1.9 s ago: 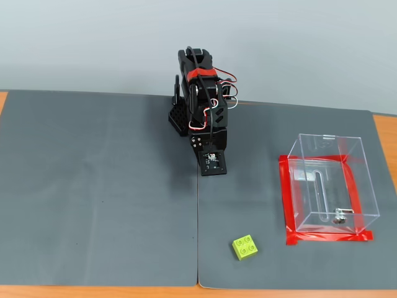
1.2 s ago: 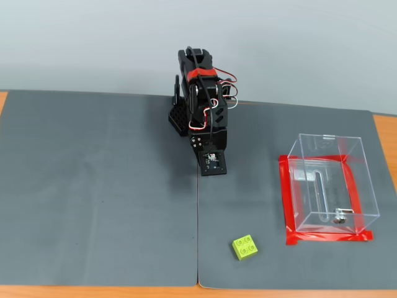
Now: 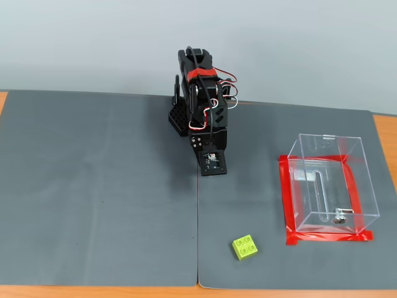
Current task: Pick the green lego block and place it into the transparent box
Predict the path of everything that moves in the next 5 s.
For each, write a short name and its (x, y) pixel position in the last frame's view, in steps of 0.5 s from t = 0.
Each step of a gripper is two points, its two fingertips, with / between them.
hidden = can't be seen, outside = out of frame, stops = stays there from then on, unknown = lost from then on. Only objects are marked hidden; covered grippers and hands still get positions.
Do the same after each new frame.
gripper: (210, 177)/(210, 177) (210, 177)/(210, 177) (210, 177)/(209, 177) (214, 177)/(214, 177) (220, 190)/(220, 190) (237, 210)/(237, 210) (251, 224)/(250, 225) (259, 225)/(233, 237) (262, 233)/(235, 246) (260, 243)/(233, 256) (263, 252)/(237, 265)

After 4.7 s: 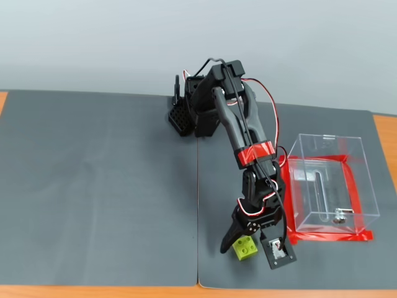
green lego block: (245, 248) (245, 248) (245, 248) (246, 248) (252, 246) (253, 241) (263, 222) (318, 195) (341, 171) (343, 165) (339, 173)
gripper: (262, 248)/(236, 261) (263, 252)/(237, 265) (260, 252)/(234, 265) (261, 252)/(235, 265) (260, 252)/(251, 257) (260, 255)/(248, 259) (272, 234)/(259, 238) (326, 206)/(316, 213) (355, 172)/(350, 181) (350, 168)/(347, 177) (350, 168)/(342, 189)

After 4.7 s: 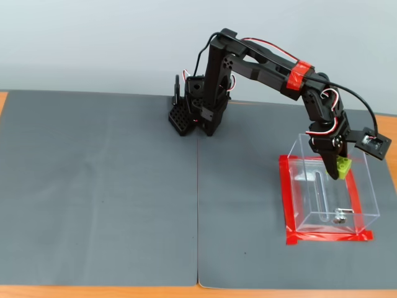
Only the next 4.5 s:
green lego block: (341, 167) (337, 177) (333, 188) (329, 198) stops
gripper: (350, 168)/(347, 177) (350, 168)/(344, 186) (350, 168)/(349, 171) (352, 166)/(352, 167) (316, 165)/(316, 165) (257, 159)/(257, 159) (212, 154)/(212, 154) (201, 173)/(201, 173) (199, 185)/(199, 185) (198, 181)/(198, 181)

